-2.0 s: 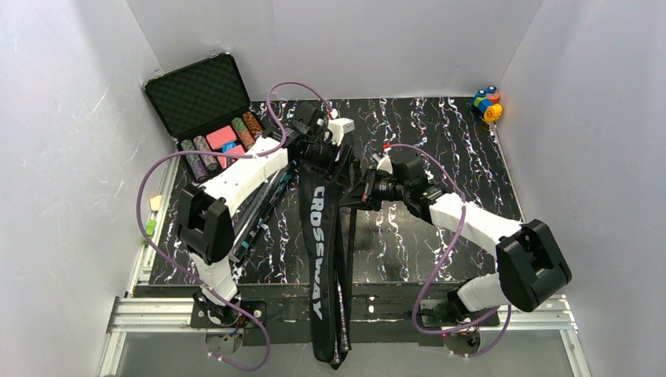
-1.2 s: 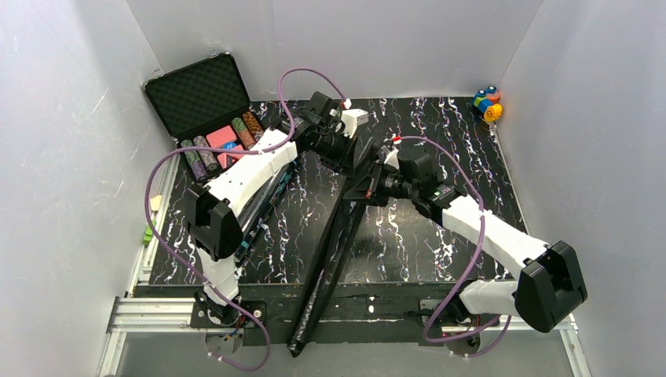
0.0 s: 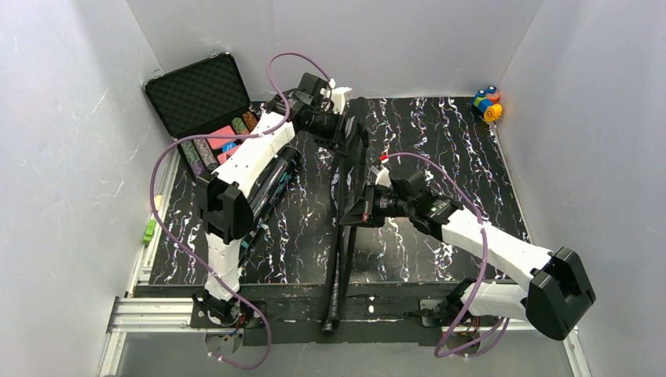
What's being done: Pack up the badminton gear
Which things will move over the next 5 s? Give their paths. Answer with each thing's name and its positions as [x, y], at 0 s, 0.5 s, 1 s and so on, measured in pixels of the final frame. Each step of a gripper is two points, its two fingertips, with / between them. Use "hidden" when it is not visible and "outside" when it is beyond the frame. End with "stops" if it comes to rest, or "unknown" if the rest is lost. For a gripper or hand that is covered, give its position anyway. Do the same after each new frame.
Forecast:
black Crossway racket bag: [344, 203] [347, 198] [348, 199] [349, 208] [350, 218] [350, 219] [363, 208] [380, 199] [379, 210] [362, 221] [363, 226]
dark shuttlecock tube: [263, 204] [263, 204] [263, 204] [263, 204] [263, 204] [263, 204] [262, 205] [261, 205] [259, 206] [254, 209] [251, 209]
left gripper: [342, 147]/[349, 141] [338, 142]/[344, 135] [339, 141]/[345, 134] [335, 142]/[344, 136] [328, 147]/[341, 142] [319, 154]/[335, 150] [323, 181]/[338, 178] [323, 214]/[339, 211] [302, 227]/[321, 220] [310, 227]/[321, 218] [315, 218]/[327, 210]
right gripper: [340, 223]/[340, 219] [351, 242]/[351, 238] [362, 258]/[362, 254] [372, 275]/[373, 269] [376, 284]/[378, 273] [371, 266]/[373, 258] [375, 234]/[376, 228] [384, 212]/[384, 205] [378, 222]/[377, 213] [350, 250]/[351, 237] [332, 294]/[331, 271]

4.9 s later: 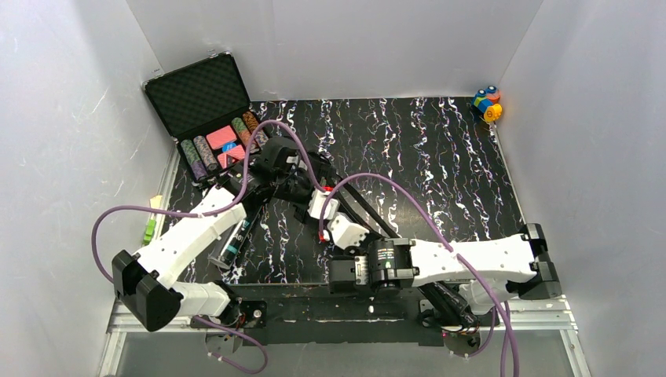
black Crossway racket bag: [364, 227] [356, 221] [352, 218] [352, 217] [337, 192] [307, 173] [274, 183] [273, 189] [273, 192] stops
left gripper: [314, 222]/[326, 213] [319, 203]/[330, 196] [324, 197]/[335, 190] [330, 203]/[342, 195] [331, 187]/[339, 181] [295, 183]/[298, 171] [282, 194]/[285, 182] [281, 198]/[284, 185] [279, 201]/[282, 188] [277, 203]/[279, 190] [276, 205]/[278, 192]
right gripper: [332, 292]/[331, 269] [333, 304]/[332, 282] [334, 309]/[332, 287] [335, 307]/[333, 286] [396, 221]/[396, 205] [419, 219]/[411, 184] [377, 184]/[390, 143] [415, 209]/[407, 189] [433, 203]/[425, 188] [449, 194]/[443, 183] [456, 188]/[452, 179]

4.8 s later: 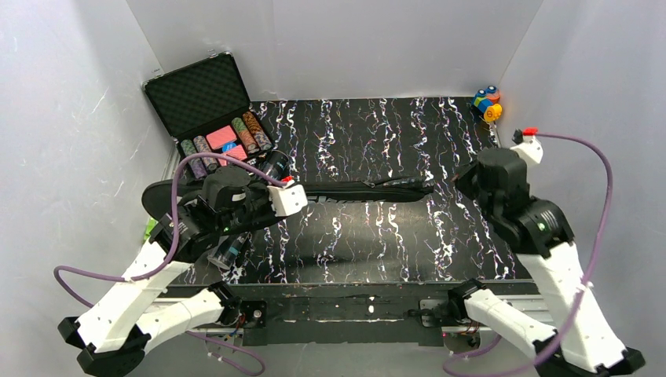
black Crossway racket bag: [273, 196] [273, 196] [273, 197] [273, 197] [270, 196] [265, 196] [274, 199] [274, 198] [265, 197] [254, 198] [261, 200]
right gripper: [458, 188]/[454, 179] [452, 187]/[449, 180] [446, 186]/[444, 180] [438, 186]/[436, 181] [429, 188]/[427, 183] [414, 191]/[412, 186] [450, 185]/[438, 169] [437, 182]/[430, 172] [417, 185]/[414, 180] [406, 193]/[404, 189] [412, 216]/[410, 212]

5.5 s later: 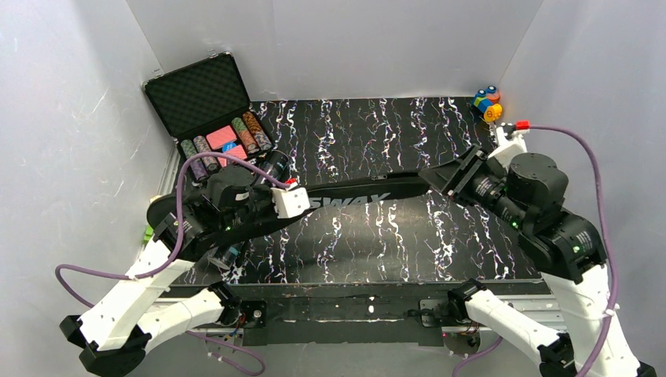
black Crossway racket bag: [275, 201] [275, 202] [274, 202] [274, 202] [273, 202] [273, 202] [275, 204] [279, 207] [289, 208] [299, 209] [310, 210]
left gripper: [279, 209]/[281, 196] [279, 209]/[281, 196] [279, 209]/[281, 196] [279, 209]/[281, 196] [279, 209]/[281, 196] [279, 210]/[281, 196] [278, 211]/[280, 197] [279, 212]/[281, 199] [293, 214]/[295, 200] [307, 215]/[310, 202] [322, 217]/[326, 203]
right gripper: [434, 191]/[419, 173] [411, 185]/[394, 171] [402, 191]/[389, 179] [395, 196]/[384, 186] [386, 198]/[378, 190] [381, 197]/[376, 191] [387, 194]/[384, 188] [403, 189]/[399, 183] [424, 196]/[417, 185] [446, 204]/[435, 187] [467, 212]/[454, 190]

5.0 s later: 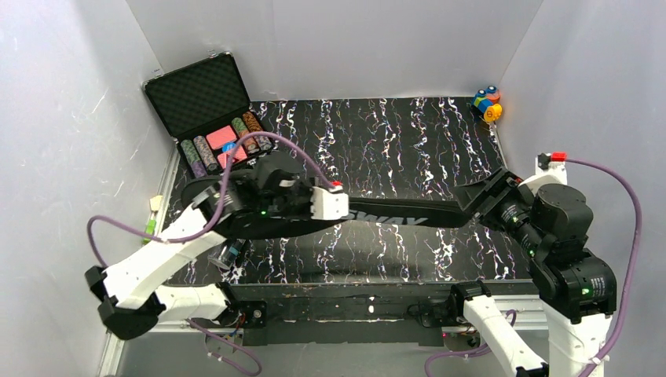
black Crossway racket bag: [310, 210] [368, 212] [379, 203] [365, 195] [368, 215] [369, 223] stops
left gripper: [323, 217]/[326, 203] [394, 212]/[400, 202] [417, 195]/[426, 187] [383, 174]/[393, 166] [379, 177]/[394, 161] [340, 183]/[351, 164] [279, 192]/[281, 171] [241, 199]/[237, 178] [249, 201]/[247, 180] [257, 199]/[255, 178] [257, 199]/[255, 178]
right gripper: [467, 212]/[454, 190] [490, 222]/[483, 196] [486, 225]/[480, 201] [471, 218]/[465, 202] [467, 212]/[461, 196] [466, 209]/[461, 194] [467, 209]/[463, 194] [466, 210]/[463, 194] [456, 212]/[454, 193] [441, 209]/[439, 190] [439, 200]/[439, 181]

